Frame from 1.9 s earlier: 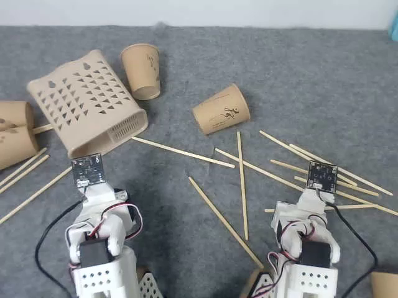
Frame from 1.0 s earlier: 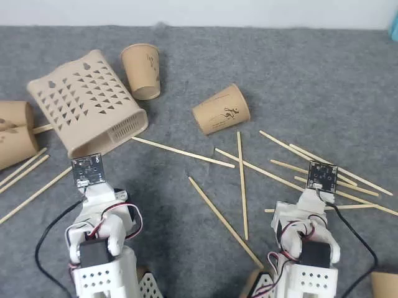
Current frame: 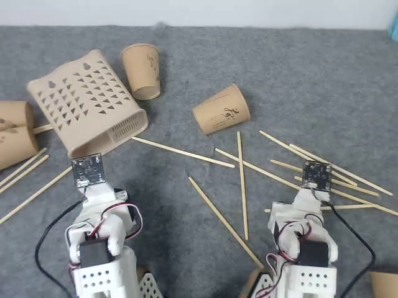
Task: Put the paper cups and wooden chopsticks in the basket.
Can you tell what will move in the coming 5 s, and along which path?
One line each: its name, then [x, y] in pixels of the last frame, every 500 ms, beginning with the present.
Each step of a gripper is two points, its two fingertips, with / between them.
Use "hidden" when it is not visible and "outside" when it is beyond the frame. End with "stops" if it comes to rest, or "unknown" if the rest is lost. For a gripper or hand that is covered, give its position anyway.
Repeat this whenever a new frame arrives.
beige plastic basket: [88, 104] [88, 104] [88, 104] [88, 104] [88, 104] [88, 104] [88, 104] [89, 104] [94, 97] [116, 105] [130, 116]
paper cup with leaf print: [142, 71] [142, 71] [142, 71] [142, 71] [142, 71] [142, 71] [142, 71] [142, 71] [149, 69] [162, 67] [179, 67]
left gripper: [103, 194]/[118, 191] [103, 194]/[118, 191] [88, 183]/[103, 178] [72, 152]/[88, 155] [62, 148]/[91, 147] [63, 144]/[92, 147] [63, 140]/[93, 148] [63, 142]/[92, 150] [70, 127]/[93, 139] [87, 137]/[106, 145] [95, 139]/[114, 144]
right gripper: [287, 206]/[296, 208] [284, 206]/[293, 207] [277, 194]/[285, 191] stops

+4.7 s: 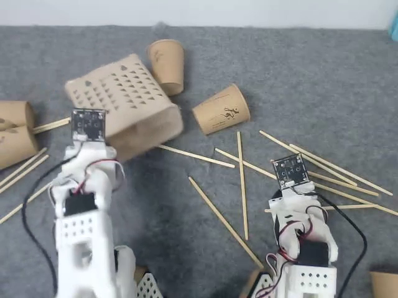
beige plastic basket: [124, 109] [133, 121] [142, 134] [149, 144] [148, 143] [149, 144] [149, 145] [153, 155] [161, 180] [163, 185] [163, 185]
paper cup with leaf print: [167, 66] [188, 68] [209, 69] [226, 70] stops
wooden chopstick: [226, 222] [226, 223] [226, 224] [226, 224] [226, 224] [226, 224] [226, 224] [229, 226] [235, 232] stops
left gripper: [95, 142]/[111, 148] [95, 138]/[117, 141] [95, 134]/[123, 134] [96, 128]/[129, 125] [103, 110]/[134, 106] [106, 98]/[132, 94] [108, 98]/[126, 97] [118, 109]/[132, 109] [129, 126]/[142, 130] [119, 134]/[134, 142] [103, 139]/[122, 151]

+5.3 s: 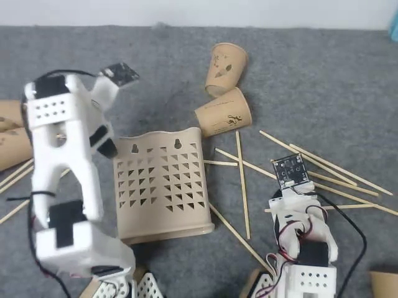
beige plastic basket: [163, 185] [163, 185] [160, 177] [144, 139] [140, 137] [140, 137] [140, 137] [131, 123] [111, 103] [120, 108] [156, 111]
paper cup with figure print: [225, 113] [225, 113] [225, 113] [228, 110] [228, 110] [228, 110] [228, 110] [228, 110] [228, 110] [228, 110] [236, 108]
wooden chopstick: [184, 160] [184, 160] [184, 158] [184, 149] stops
left gripper: [93, 143]/[114, 156] [113, 178]/[134, 193] [118, 184]/[140, 196] [109, 148]/[133, 154] [95, 133]/[119, 140] [103, 160]/[124, 174] [117, 152]/[142, 176] [118, 144]/[140, 168] [98, 142]/[124, 158] [101, 154]/[130, 167] [109, 169]/[151, 173]

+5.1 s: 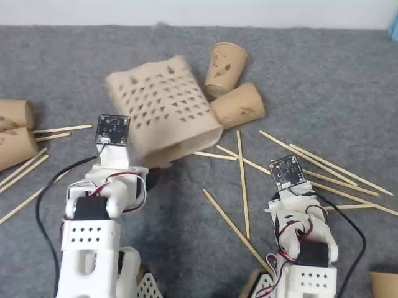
beige plastic basket: [164, 112] [165, 110] [165, 110] [165, 110] [168, 117] [172, 120] [173, 119] [175, 120] [187, 129] [200, 138] [202, 140]
paper cup with figure print: [238, 107] [240, 106] [240, 106] [240, 106] [243, 104] [245, 102] [247, 102] [247, 102] [253, 102] [259, 103] [261, 103]
wooden chopstick: [243, 184] [243, 184] [243, 184] [243, 184] [243, 184] [243, 184] [243, 184] [243, 184] [249, 186] [254, 187] [256, 187]
left gripper: [111, 171]/[155, 174] [78, 133]/[133, 122] [72, 90]/[118, 78] [76, 84]/[111, 66] [77, 96]/[100, 86] [92, 110]/[108, 108] [90, 91]/[109, 86] [114, 99]/[131, 94] [133, 109]/[148, 105] [152, 119]/[165, 117] [150, 120]/[168, 118]

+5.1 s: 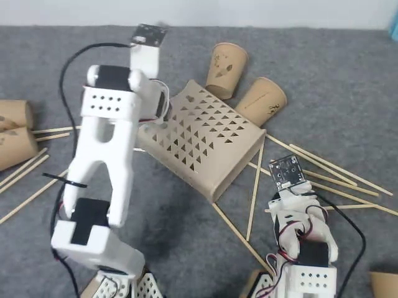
beige plastic basket: [202, 140] [202, 140] [206, 142] [209, 143] [213, 147] [220, 156] [248, 169] [255, 166] [263, 167] [271, 171] [272, 172]
paper cup with figure print: [261, 103] [261, 103] [263, 104] [265, 104] [265, 104] [264, 104] [265, 104] [278, 100] [287, 99] [292, 101] [292, 101]
wooden chopstick: [256, 187] [256, 187] [258, 187] [260, 188] [262, 188] [268, 191] [291, 203] [295, 209] [299, 215] [302, 219] [302, 219]
wooden chopstick: [321, 208] [321, 208] [321, 208] [321, 208] [321, 208] [322, 209] [327, 211] [329, 213] [330, 217] [331, 220] [331, 220]
wooden chopstick: [325, 178] [325, 178] [325, 178] [325, 178] [325, 178] [329, 179] [344, 186] [345, 190] [345, 194] stops
left gripper: [148, 119]/[168, 118] [133, 111]/[159, 110] [140, 117]/[157, 117] [143, 123]/[157, 123] [149, 126]/[161, 127] [162, 131]/[172, 133] [195, 136]/[205, 140] [188, 133]/[200, 137] [185, 131]/[198, 134] [191, 134]/[203, 138] [207, 151]/[218, 155]
right gripper: [278, 194]/[287, 192] [278, 194]/[287, 192] [275, 184]/[284, 182] [268, 164]/[277, 163] [260, 153]/[269, 155] [269, 160]/[278, 162] [295, 172]/[304, 175] [299, 169]/[308, 171] [306, 164]/[315, 165] [314, 165]/[323, 165] [318, 185]/[327, 186]

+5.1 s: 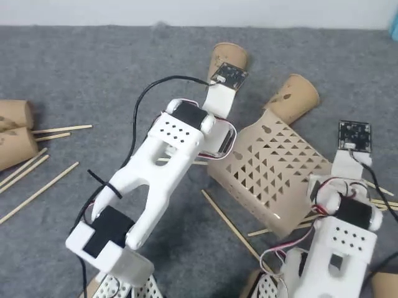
beige plastic basket: [272, 173] [287, 179] [301, 180] [314, 182] [322, 183] [322, 183] [320, 180] [310, 164] [271, 134] [217, 113] [183, 96]
wooden chopstick: hidden hidden hidden hidden [256, 163] [256, 163] [256, 163] [256, 160] [257, 155] stops
left gripper: [209, 153]/[220, 158] [219, 156]/[231, 161] [209, 152]/[222, 155] [200, 148]/[213, 149] [187, 142]/[200, 141] [171, 135]/[184, 132] [165, 133]/[178, 130] [157, 132]/[170, 129] [128, 134]/[143, 128] [101, 141]/[115, 133] [92, 151]/[105, 142]
right gripper: [318, 188]/[328, 189] [332, 199]/[341, 202] [350, 200]/[360, 204] [368, 201]/[379, 206] [382, 187]/[393, 192] [383, 155]/[393, 156] [359, 143]/[374, 136] [352, 138]/[362, 133] [320, 116]/[329, 117] [266, 100]/[274, 102] [228, 89]/[236, 91]

